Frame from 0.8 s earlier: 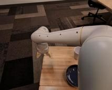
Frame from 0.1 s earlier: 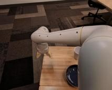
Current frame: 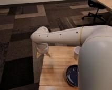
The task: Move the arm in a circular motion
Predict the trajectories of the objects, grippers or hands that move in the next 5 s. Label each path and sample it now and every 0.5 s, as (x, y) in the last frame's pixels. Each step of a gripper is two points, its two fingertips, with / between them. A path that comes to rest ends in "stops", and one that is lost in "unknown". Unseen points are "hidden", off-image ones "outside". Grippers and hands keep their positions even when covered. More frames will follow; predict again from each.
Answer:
robot's right gripper: (39, 59)/(50, 58) (39, 59)/(50, 58) (39, 59)/(50, 58) (39, 59)/(50, 58) (39, 59)/(50, 58) (39, 59)/(50, 58) (42, 59)/(53, 58) (46, 55)/(56, 53) (53, 50)/(62, 48) (64, 46)/(73, 44) (79, 47)/(90, 45)

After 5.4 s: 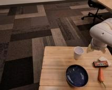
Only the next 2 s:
robot's right gripper: (86, 55)/(100, 55) (61, 69)/(75, 67) (40, 70)/(51, 65) (45, 58)/(53, 52) (55, 50)/(62, 45)

